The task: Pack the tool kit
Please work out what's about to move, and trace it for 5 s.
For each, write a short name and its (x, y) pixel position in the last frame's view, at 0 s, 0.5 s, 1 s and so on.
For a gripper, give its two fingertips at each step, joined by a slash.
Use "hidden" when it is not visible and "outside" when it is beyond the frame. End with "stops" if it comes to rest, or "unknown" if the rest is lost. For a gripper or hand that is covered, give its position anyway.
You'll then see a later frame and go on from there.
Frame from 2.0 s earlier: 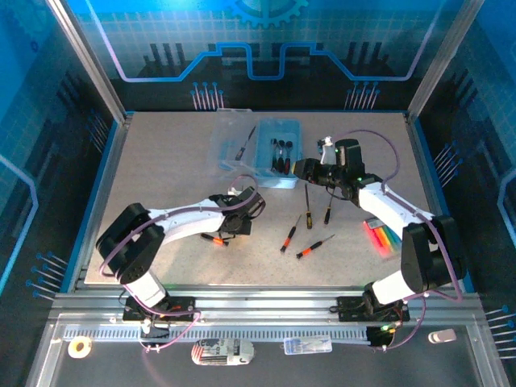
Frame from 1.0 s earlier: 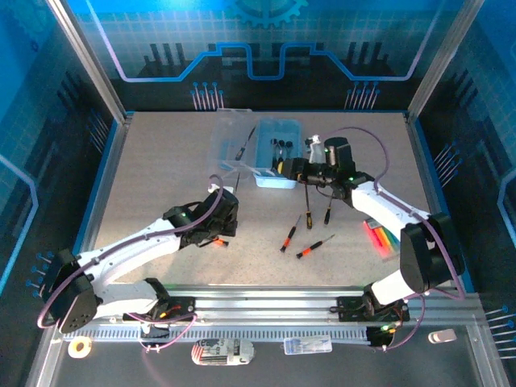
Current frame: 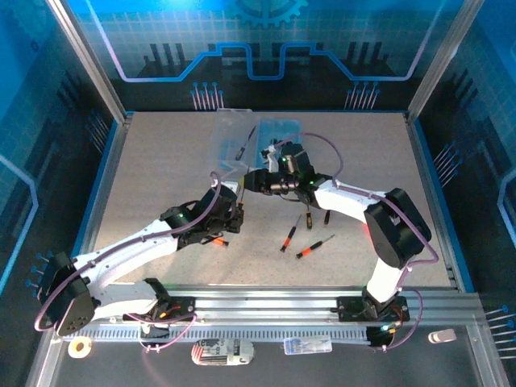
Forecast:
black and yellow screwdriver: (243, 191) (242, 190) (244, 189) (255, 183) (267, 148) (261, 141) (253, 146) stops
robot's left gripper: (237, 214)/(239, 214) (234, 213)/(242, 215) (226, 208)/(241, 210) (216, 205)/(231, 206) (206, 210)/(223, 210) (204, 215)/(222, 214) (204, 217)/(221, 215) (204, 217)/(223, 216) (206, 218)/(227, 217) (228, 215)/(249, 215) (245, 193)/(270, 195)
robot's right gripper: (241, 184)/(246, 185) (240, 185)/(242, 185) (242, 181)/(243, 182) (252, 174)/(253, 174) (268, 134)/(269, 134) (262, 130)/(263, 131) (252, 134)/(254, 136) (251, 131)/(256, 136) (271, 133)/(277, 137) (300, 190)/(309, 192) (310, 199)/(322, 199)

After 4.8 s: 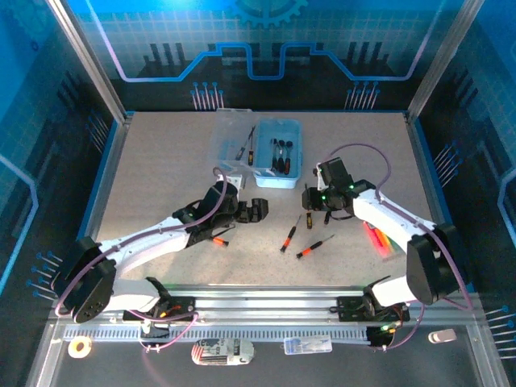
black and yellow screwdriver: (308, 206) (308, 206) (308, 206) (308, 206) (309, 206) (310, 204) (309, 195) (308, 183) (296, 165) (273, 142) (259, 137)
robot's left gripper: (239, 203)/(264, 204) (251, 188)/(275, 190) (237, 191)/(261, 187) (219, 206)/(245, 199) (219, 207)/(245, 200) (213, 209)/(239, 203) (198, 210)/(224, 202) (186, 213)/(212, 204) (189, 216)/(214, 207) (190, 225)/(214, 214) (192, 226)/(214, 215)
robot's right gripper: (306, 201)/(316, 201) (318, 201)/(331, 200) (319, 216)/(331, 216) (308, 222)/(319, 221) (304, 219)/(314, 218) (308, 218)/(312, 217) (311, 212)/(315, 212) (309, 197)/(312, 197) (302, 181)/(305, 181) (271, 160)/(275, 160) (259, 154)/(262, 154)

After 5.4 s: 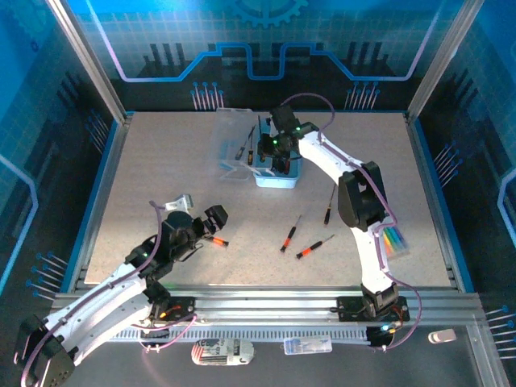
black and yellow screwdriver: (331, 204) (331, 204) (331, 204) (331, 204) (331, 204) (331, 204) (331, 204) (312, 188) (288, 167) (265, 147) (260, 143)
robot's left gripper: (202, 220)/(222, 209) (203, 219)/(224, 210) (203, 219)/(224, 210) (214, 209)/(236, 203) (241, 220)/(264, 219) (247, 218)/(269, 217) (242, 216)/(265, 214) (225, 209)/(251, 208) (191, 216)/(217, 207) (184, 225)/(208, 214) (184, 229)/(209, 217)
robot's right gripper: (260, 152)/(263, 153) (254, 153)/(259, 155) (256, 151)/(262, 153) (302, 167)/(312, 170) (331, 206)/(343, 209) (327, 212)/(334, 214) (325, 214)/(329, 215) (321, 202)/(324, 202) (273, 163)/(276, 163) (258, 157)/(260, 157) (260, 157)/(263, 157)

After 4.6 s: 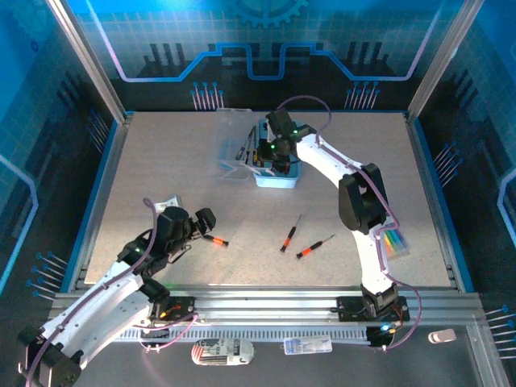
orange and black precision screwdriver: (210, 238) (210, 238) (210, 238) (210, 238) (210, 238) (210, 238) (210, 238) (209, 238) (206, 235) (209, 213) (217, 177)
robot's left gripper: (184, 226)/(208, 214) (184, 229)/(209, 217) (183, 228)/(208, 216) (184, 227)/(208, 216) (190, 239)/(209, 230) (198, 238)/(209, 229) (201, 238)/(209, 231) (202, 237)/(207, 234) (202, 235)/(206, 233) (201, 221)/(206, 219) (213, 174)/(217, 173)
robot's right gripper: (260, 158)/(262, 158) (260, 156)/(263, 157) (258, 154)/(263, 156) (259, 153)/(264, 155) (280, 168)/(286, 169) (296, 183)/(303, 184) (300, 184)/(307, 185) (302, 186)/(309, 187) (304, 184)/(311, 186) (302, 183)/(310, 185) (299, 187)/(307, 189)

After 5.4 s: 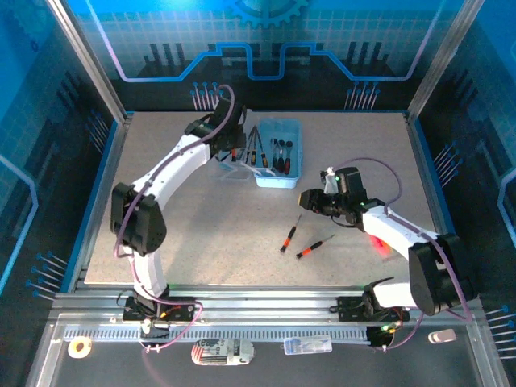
orange and black precision screwdriver: (233, 142) (239, 138) (244, 141) stops
orange and black precision screwdriver: (291, 234) (291, 234) (291, 234) (291, 234) (291, 234) (291, 234) (291, 234) (290, 233) (289, 232) (280, 221) (270, 207)
robot's left gripper: (230, 138)/(235, 138) (237, 132)/(242, 132) (239, 137)/(245, 137) (236, 134)/(246, 134) (240, 182)/(253, 184) (269, 226)/(281, 230) (287, 233)/(299, 238) (284, 235)/(293, 239) (285, 235)/(287, 236) (283, 227)/(284, 227) (267, 211)/(269, 212)
robot's right gripper: (300, 200)/(307, 202) (301, 203)/(308, 205) (304, 205)/(312, 207) (304, 201)/(313, 202) (309, 202)/(321, 205) (322, 203)/(335, 206) (332, 202)/(345, 207) (329, 202)/(341, 206) (325, 203)/(338, 208) (323, 197)/(334, 202) (297, 201)/(309, 205)

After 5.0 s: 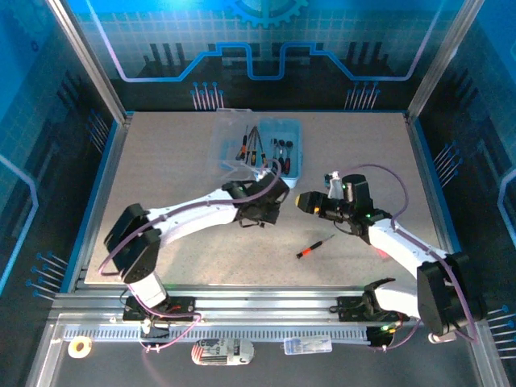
orange and black precision screwdriver: (270, 207) (256, 177) (242, 146) (234, 137) stops
robot's left gripper: (266, 211)/(268, 211) (239, 170)/(242, 170) (236, 135)/(239, 135) (231, 139)/(233, 140) (231, 141)/(235, 142) (232, 141)/(238, 141) (227, 131)/(234, 132) (233, 159)/(243, 161) (238, 193)/(248, 196) (264, 212)/(273, 216) (298, 226)/(305, 232)
robot's right gripper: (297, 201)/(309, 204) (295, 195)/(312, 201) (300, 198)/(320, 203) (302, 201)/(321, 205) (303, 203)/(323, 207) (304, 203)/(324, 207) (306, 204)/(327, 208) (307, 204)/(325, 206) (303, 200)/(320, 203) (318, 194)/(337, 199) (343, 194)/(363, 204)

